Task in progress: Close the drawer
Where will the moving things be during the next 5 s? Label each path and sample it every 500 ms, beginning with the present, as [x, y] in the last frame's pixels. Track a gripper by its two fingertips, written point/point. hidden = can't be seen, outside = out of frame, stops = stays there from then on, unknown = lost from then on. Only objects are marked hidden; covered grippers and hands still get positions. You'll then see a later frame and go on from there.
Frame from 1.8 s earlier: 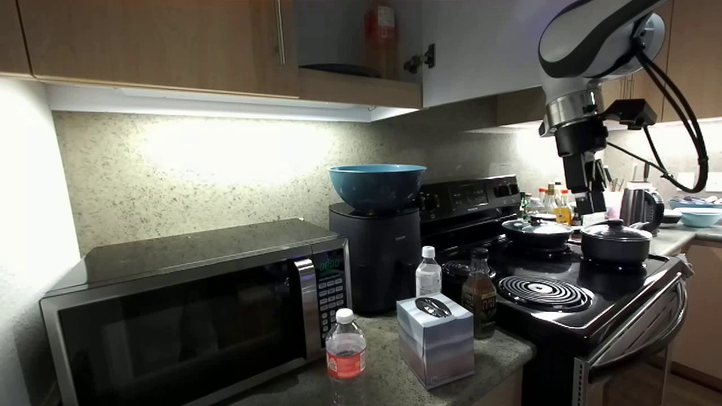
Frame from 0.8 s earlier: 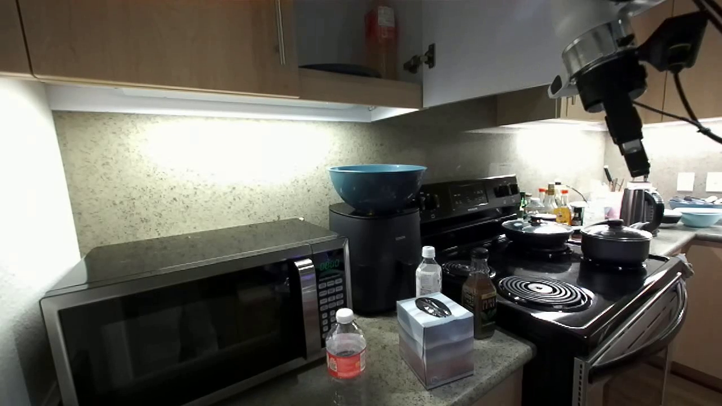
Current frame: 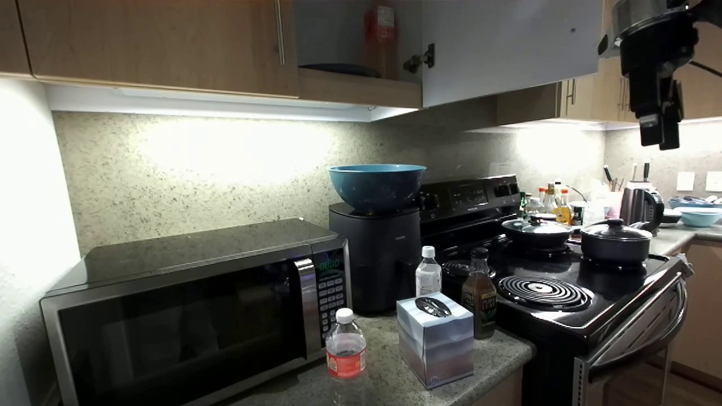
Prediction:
wooden cabinet door: [508, 45] [508, 45] [508, 45] [508, 45] [508, 45] [508, 45] [507, 45] [507, 45] [501, 44] [480, 43] [470, 43]
gripper: [670, 149]/[653, 146] [711, 130]/[671, 129] [714, 127]/[669, 127] [700, 112]/[653, 111] [690, 95]/[644, 93] [678, 94]/[635, 89] [654, 87]/[615, 82] [626, 88]/[592, 81] [601, 86]/[573, 73] [565, 77]/[545, 55] [573, 75]/[552, 54]

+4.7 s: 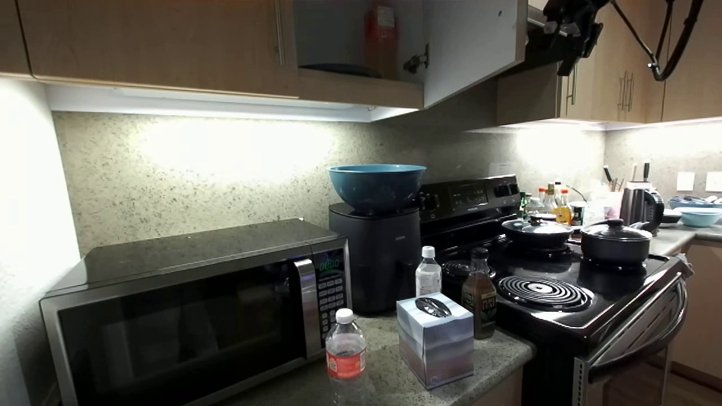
wooden cabinet door: [472, 43] [469, 43] [469, 43] [468, 43] [461, 43] [441, 44] [423, 47] stops
gripper: [563, 75]/[543, 52] [588, 77]/[565, 60] [566, 65]/[545, 44] [517, 45]/[503, 16] [490, 44]/[482, 8] [462, 51]/[456, 11] [442, 67]/[434, 32] [466, 55]/[451, 29] [461, 52]/[442, 31] [461, 53]/[442, 31] [445, 49]/[426, 23]

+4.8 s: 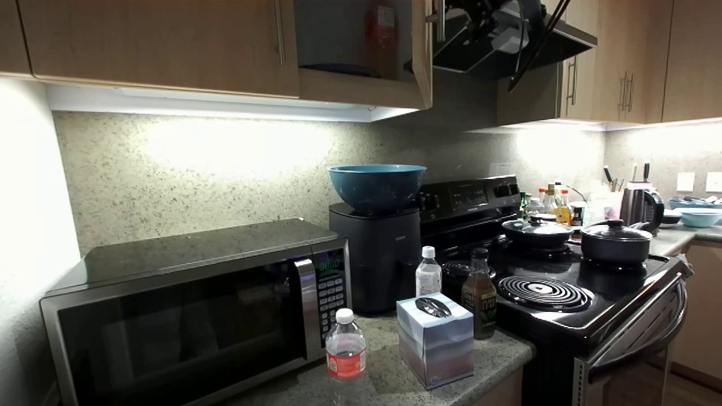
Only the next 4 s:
wooden cabinet door: [423, 47] [409, 47] [395, 49] [380, 50] [368, 51] stops
gripper: [450, 48]/[432, 23] [436, 53]/[417, 28] [401, 77]/[381, 59] [399, 87]/[378, 71] [394, 92]/[372, 81] [393, 95]/[370, 87] [391, 95]/[366, 89] [392, 96]/[365, 90] [423, 90]/[397, 77]

